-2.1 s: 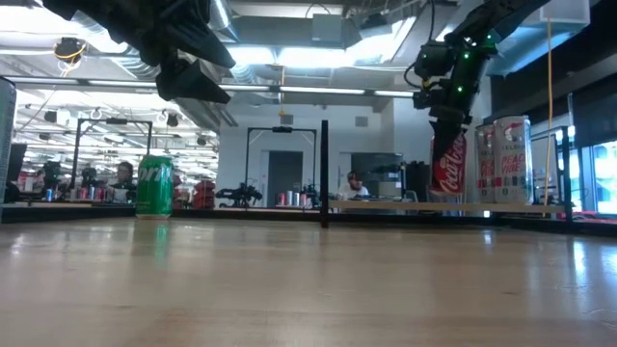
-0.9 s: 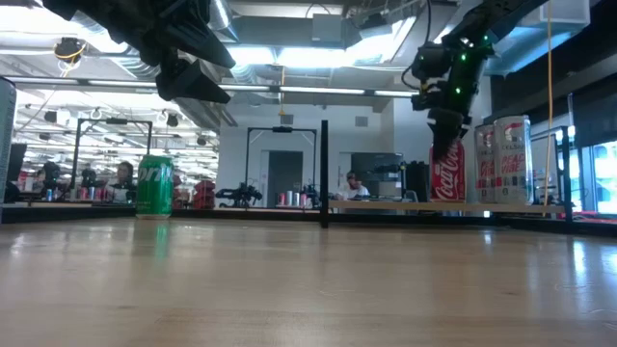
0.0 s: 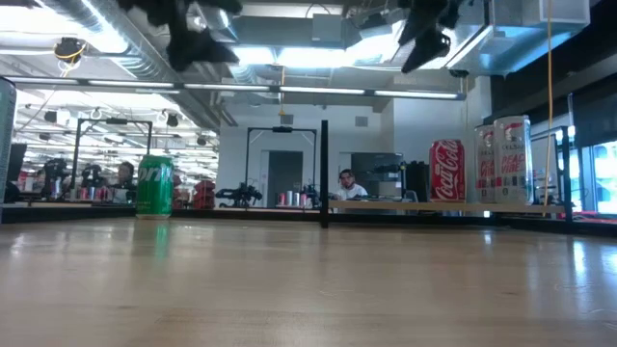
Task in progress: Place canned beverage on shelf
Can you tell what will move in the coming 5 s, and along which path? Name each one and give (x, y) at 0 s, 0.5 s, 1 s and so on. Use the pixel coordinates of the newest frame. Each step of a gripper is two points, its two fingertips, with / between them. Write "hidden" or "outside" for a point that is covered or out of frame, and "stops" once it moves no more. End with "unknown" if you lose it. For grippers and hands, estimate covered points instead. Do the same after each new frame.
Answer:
red Coca-Cola can with black figure: hidden hidden hidden hidden hidden hidden hidden hidden hidden (613, 128) (528, 163)
robot's left gripper: (241, 56)/(239, 9) (217, 34)/outside (215, 34)/outside (217, 35)/outside (219, 33)/outside (221, 28)/outside (221, 28)/outside (221, 28)/outside (221, 28)/outside (219, 30)/outside (219, 32)/outside
robot's right gripper: (400, 46)/(404, 71) outside/(478, 47) (570, 11)/(570, 46) (602, 69)/(615, 87) (608, 63)/outside outside outside outside outside outside (523, 131)/(561, 141)

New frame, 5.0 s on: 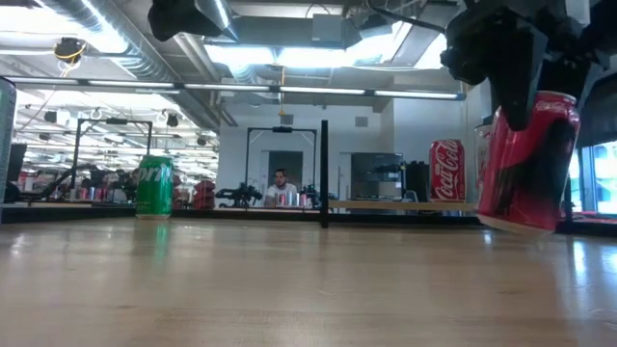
red Coca-Cola can with black figure: (528, 163) (525, 179) (525, 179) (525, 179) (525, 179) (521, 179) (505, 179) (504, 179) (495, 180) (476, 181) (460, 181)
robot's left gripper: (219, 32)/outside (221, 30)/outside (252, 21)/outside (373, 30)/outside (413, 83)/(456, 29) (444, 161)/(492, 119) (417, 187)/(464, 158) (405, 152)/(451, 116) (440, 178)/(492, 145) (395, 183)/(441, 163) (420, 160)/(471, 128)
robot's right gripper: (523, 131)/(561, 141) (500, 136)/(531, 151) (509, 58)/(503, 88) outside/(559, 87) outside/(567, 139) (547, 145)/(510, 154) (560, 149)/(518, 164) (581, 132)/(534, 144) (514, 151)/(486, 156) (542, 143)/(505, 160) (503, 153)/(481, 150)

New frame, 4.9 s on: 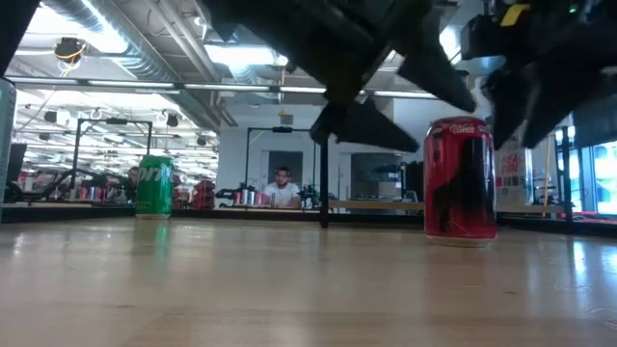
red Coca-Cola can with black figure: (460, 181) (451, 182) (436, 182) (422, 183) (409, 183) (406, 183) (404, 183) (399, 182) (396, 181) (396, 181) (405, 156)
robot's left gripper: (418, 148)/(468, 111) (413, 181)/(461, 159) (384, 193)/(427, 180) (383, 162)/(427, 140) (358, 180)/(398, 175) (342, 171)/(377, 167) (352, 174)/(390, 172) (312, 183)/(343, 189) (246, 134)/(258, 119) (188, 169)/(186, 150) (192, 156)/(183, 133)
robot's right gripper: (522, 149)/(494, 150) (467, 170)/(454, 165) (504, 163)/(476, 173) (469, 156)/(455, 152) (452, 165)/(439, 168) (455, 167)/(441, 159) (413, 155)/(408, 155) (443, 151)/(427, 157) (414, 63)/(411, 97) (385, 139)/(392, 153) (390, 150)/(394, 158)

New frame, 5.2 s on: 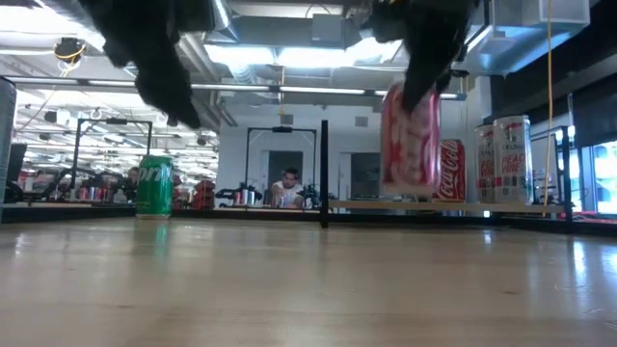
red Coca-Cola can with black figure: (411, 139) (438, 148) (462, 160) (467, 167) stops
green Sprite can: (154, 187) (154, 187) (154, 187) (154, 187) (154, 187) (154, 187) (154, 187) (154, 187) (154, 187) (156, 187) (185, 166)
robot's left gripper: (199, 127)/(191, 98) (213, 113)/(212, 85) (218, 116)/(221, 91) (219, 117)/(222, 92) (217, 117)/(217, 89) (233, 83)/(241, 47) (192, 78)/(220, 69) (155, 135)/(185, 137) (146, 156)/(175, 162) (144, 172)/(168, 175) (173, 150)/(195, 148)
robot's right gripper: (403, 113)/(405, 125) (445, 106)/(446, 111) (455, 145)/(456, 147) (457, 150)/(458, 152) (458, 135)/(461, 137) (435, 39)/(437, 68) (427, 48)/(420, 73) (431, 68)/(423, 90) stops

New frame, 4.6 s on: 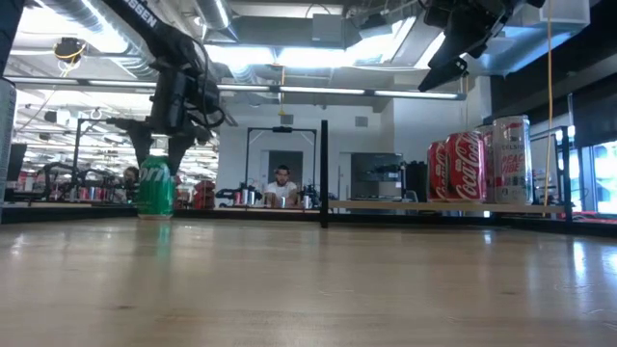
green Sprite can: (156, 187) (192, 161) (232, 143) (276, 131) (286, 145) (275, 175) (273, 178) (273, 178) (273, 178) (291, 165) (322, 142)
robot's left gripper: (148, 172)/(170, 174) (179, 143)/(202, 139) (226, 123)/(247, 106) (264, 100)/(284, 72) (275, 141)/(296, 123) (257, 154)/(276, 143) (255, 137)/(277, 116) (190, 47)/(195, 8) (136, 61)/(151, 25) (140, 59)/(155, 21) (132, 58)/(145, 14)
robot's right gripper: (428, 67)/(420, 90) (428, 67)/(420, 90) (430, 62)/(420, 85) (433, 51)/(431, 80) (440, 61)/(439, 91) (432, 89)/(432, 113) (413, 75)/(415, 104) (332, 33)/(334, 76) (257, 96)/(277, 121) (254, 132)/(279, 148) (265, 126)/(277, 135)

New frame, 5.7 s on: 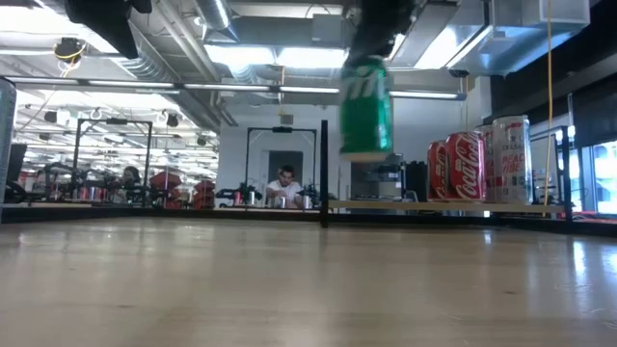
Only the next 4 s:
green Sprite can: (365, 110) (395, 118) (410, 156) (408, 169) stops
robot's left gripper: (134, 58)/(145, 15) (138, 58)/(150, 16) (145, 60)/(160, 22) (151, 64)/(169, 29) (150, 64)/(169, 29) (150, 64)/(169, 28) (197, 42)/outside outside outside
robot's right gripper: (345, 70)/(345, 80) (381, 86)/(381, 93) (395, 126)/(395, 130) (394, 140)/(394, 143) (393, 142)/(393, 145) (397, 146)/(398, 148) (381, 38)/(377, 65) outside/(372, 18) (400, 38)/(386, 74)

